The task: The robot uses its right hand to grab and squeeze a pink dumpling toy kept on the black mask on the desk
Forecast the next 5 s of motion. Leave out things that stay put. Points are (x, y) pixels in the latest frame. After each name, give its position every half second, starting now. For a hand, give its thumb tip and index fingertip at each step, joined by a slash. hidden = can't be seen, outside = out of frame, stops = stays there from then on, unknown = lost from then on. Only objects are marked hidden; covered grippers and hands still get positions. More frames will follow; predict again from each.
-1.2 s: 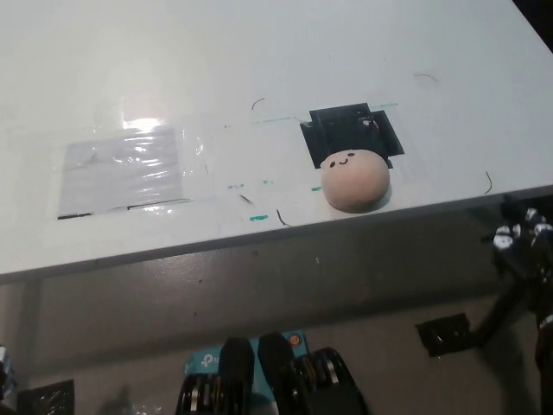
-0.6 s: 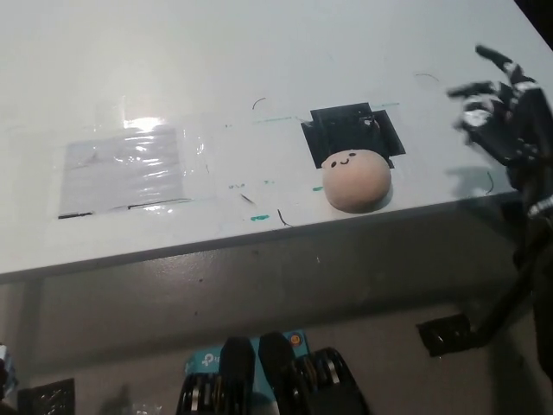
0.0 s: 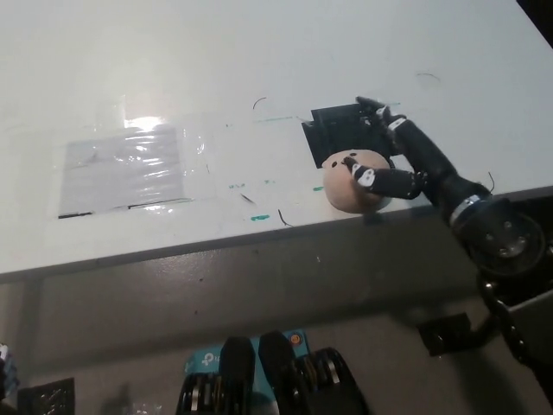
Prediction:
pink dumpling toy: (356, 181) (356, 178) (345, 173) (332, 181) (330, 196) (334, 192) (345, 162) (347, 145) (361, 150) (374, 155) (371, 155)
right robot hand: (347, 160)/(358, 99) (347, 170)/(364, 115) (324, 162)/(344, 123) (305, 189)/(319, 139) (308, 189)/(301, 154) (310, 178)/(317, 163) (327, 147)/(341, 131) (334, 131)/(340, 104) (343, 147)/(342, 105) (353, 160)/(352, 113) (361, 143)/(360, 90)

